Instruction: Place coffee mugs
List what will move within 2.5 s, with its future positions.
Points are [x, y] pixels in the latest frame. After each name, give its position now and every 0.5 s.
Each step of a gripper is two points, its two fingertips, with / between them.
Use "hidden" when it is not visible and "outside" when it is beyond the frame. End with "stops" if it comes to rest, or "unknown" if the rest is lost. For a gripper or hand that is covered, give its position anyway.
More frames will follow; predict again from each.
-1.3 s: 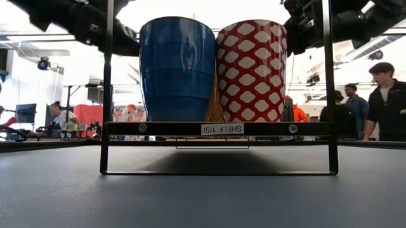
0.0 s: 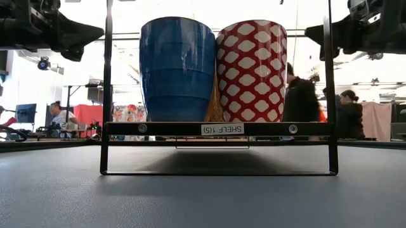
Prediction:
robot's left gripper: [105, 32]/[105, 32] [101, 42]/[101, 42] [104, 56]/[104, 56] [106, 61]/[106, 61] stops
robot's right gripper: [305, 31]/[305, 31] [317, 33]/[317, 33] [318, 47]/[318, 47] [313, 59]/[313, 59] stops

